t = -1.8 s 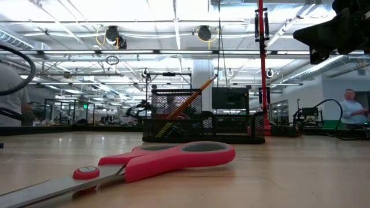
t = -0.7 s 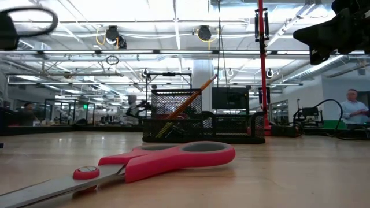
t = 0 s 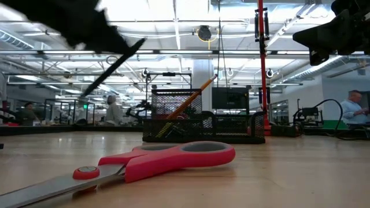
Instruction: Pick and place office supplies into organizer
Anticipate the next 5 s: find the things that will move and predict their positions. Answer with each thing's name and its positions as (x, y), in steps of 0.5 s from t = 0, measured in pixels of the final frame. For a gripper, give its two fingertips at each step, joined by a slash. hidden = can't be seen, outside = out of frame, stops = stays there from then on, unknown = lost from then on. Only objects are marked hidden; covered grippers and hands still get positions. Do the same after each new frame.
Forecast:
black pen: (113, 68) (177, 38) (187, 79) (187, 86) (189, 88) (186, 97) (184, 102) stops
robot's left gripper: (135, 51)/(136, 51) (188, 23)/(188, 22) (200, 66)/(200, 65) (200, 81)/(201, 81) (202, 74)/(203, 74) (199, 68)/(203, 68) (136, 1)/outside outside outside outside outside
robot's right gripper: (293, 36)/(293, 36) (293, 33)/(293, 33) (293, 34)/(293, 34) (293, 34)/(293, 34) (293, 36)/(293, 37) (293, 34)/(293, 34) (293, 38)/(293, 38) (293, 46)/(293, 46) stops

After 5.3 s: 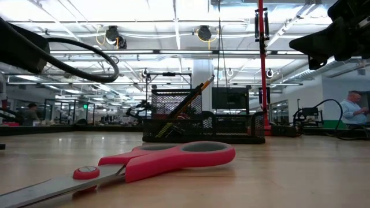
black pen: hidden hidden (46, 131) (181, 60) (184, 66) (186, 71) (184, 82) (183, 95) (179, 106) stops
robot's left gripper: outside outside (79, 126)/(77, 126) (195, 47)/(196, 46) (215, 40)/(215, 40) (197, 57)/(197, 57) (192, 70)/(192, 70) (194, 84)/(194, 83) (194, 80)/(195, 77) (142, 50)/(140, 46) outside
robot's right gripper: (290, 47)/(290, 47) (291, 49)/(290, 49) (291, 51)/(290, 51) (291, 52)/(290, 52) (291, 51)/(291, 52) (292, 53)/(292, 53) stops

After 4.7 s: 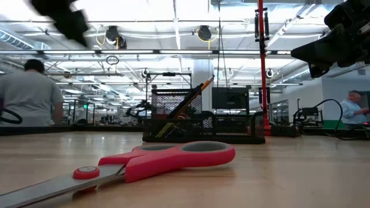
black pen: hidden hidden hidden hidden hidden hidden (122, 89) (194, 56) (192, 70) (191, 77) (191, 77)
robot's left gripper: (91, 48)/(87, 42) outside outside outside outside (23, 145)/(20, 145) (141, 80)/(141, 81) (217, 33)/(217, 33) (205, 64)/(205, 64) (201, 62)/(200, 62) (200, 66)/(200, 66)

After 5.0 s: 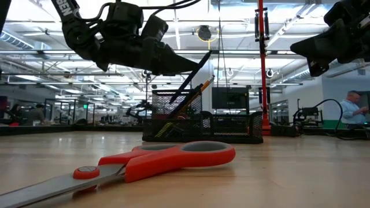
black pen: (191, 77) (189, 80) (184, 90) (181, 99) (178, 107) stops
robot's left gripper: (200, 66)/(200, 66) (199, 69)/(199, 68) (196, 80)/(197, 80) (194, 82)/(196, 81) (175, 36)/(175, 31) (40, 64)/(34, 59) outside outside outside outside outside
robot's right gripper: (291, 50)/(291, 51) (291, 51)/(291, 51) (292, 55)/(292, 55) (292, 55)/(292, 55) (292, 56)/(292, 56) (293, 62)/(292, 62) (294, 59)/(293, 59) (294, 60)/(294, 60) (294, 63)/(294, 63) stops

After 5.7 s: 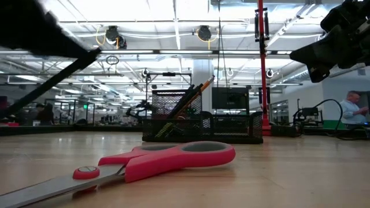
black pen: (50, 83) (102, 66) (155, 50) (179, 64) (182, 85) (184, 94) (182, 99) (180, 105) stops
robot's left gripper: (92, 56)/(92, 56) (173, 17)/(173, 17) (187, 13)/(187, 13) (194, 47)/(194, 46) (196, 63)/(196, 63) (198, 74)/(198, 74) (199, 75)/(199, 74) (192, 29)/(193, 26) outside (161, 75)/(160, 66) (206, 83)/(205, 77)
robot's right gripper: (291, 57)/(290, 57) (291, 57)/(290, 57) (291, 57)/(290, 57) (289, 53)/(289, 53) (289, 52)/(289, 52) (289, 52)/(289, 52) (291, 51)/(290, 51) (295, 47)/(294, 47) stops

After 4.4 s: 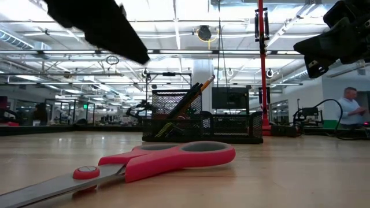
red-handled scissors: (119, 170) (119, 170) (116, 170) (114, 170) (112, 169) (140, 133) (171, 57) (184, 20) (186, 49) (185, 79) (184, 87)
robot's left gripper: (150, 59)/(147, 52) (195, 89)/(194, 83) (215, 99)/(211, 96) (221, 131)/(215, 130) (204, 175)/(196, 183) (209, 155)/(207, 157) (217, 20)/(217, 20) outside (206, 29)/(206, 30) (210, 58)/(210, 59) (206, 69)/(206, 70)

